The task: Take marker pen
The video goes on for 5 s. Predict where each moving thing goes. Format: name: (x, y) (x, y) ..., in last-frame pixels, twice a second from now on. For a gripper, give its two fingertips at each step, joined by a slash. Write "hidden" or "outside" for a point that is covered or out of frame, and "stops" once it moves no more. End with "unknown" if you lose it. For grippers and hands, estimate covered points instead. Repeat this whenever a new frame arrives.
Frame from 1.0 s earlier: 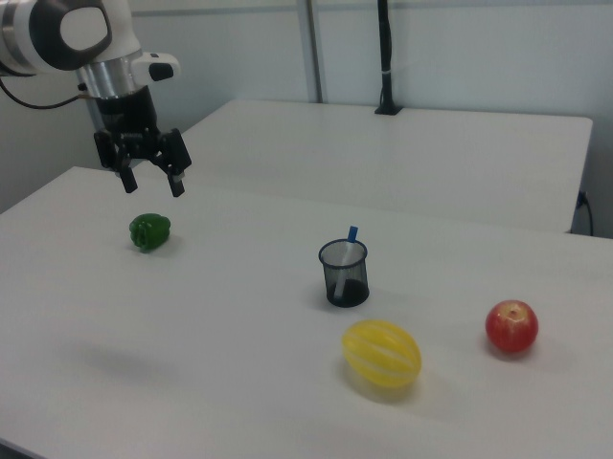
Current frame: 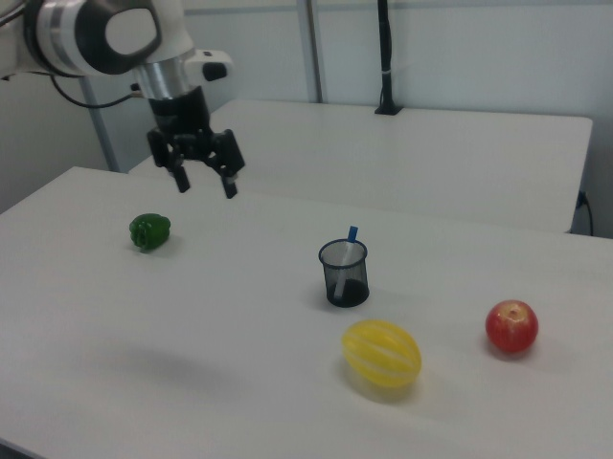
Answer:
white marker pen with blue cap: (345, 264) (345, 264) (345, 264) (345, 264) (345, 263) (347, 244) (350, 225) (306, 214) (248, 207) (163, 227) (166, 260)
gripper: (229, 195)/(186, 190) (304, 184)/(263, 180) (350, 203)/(312, 198) (363, 224)/(330, 217) (365, 238)/(348, 234) (361, 238)/(354, 236) (361, 207)/(354, 206) (349, 154)/(342, 153) (259, 179)/(252, 178) (177, 203)/(169, 202) (180, 244)/(173, 243)

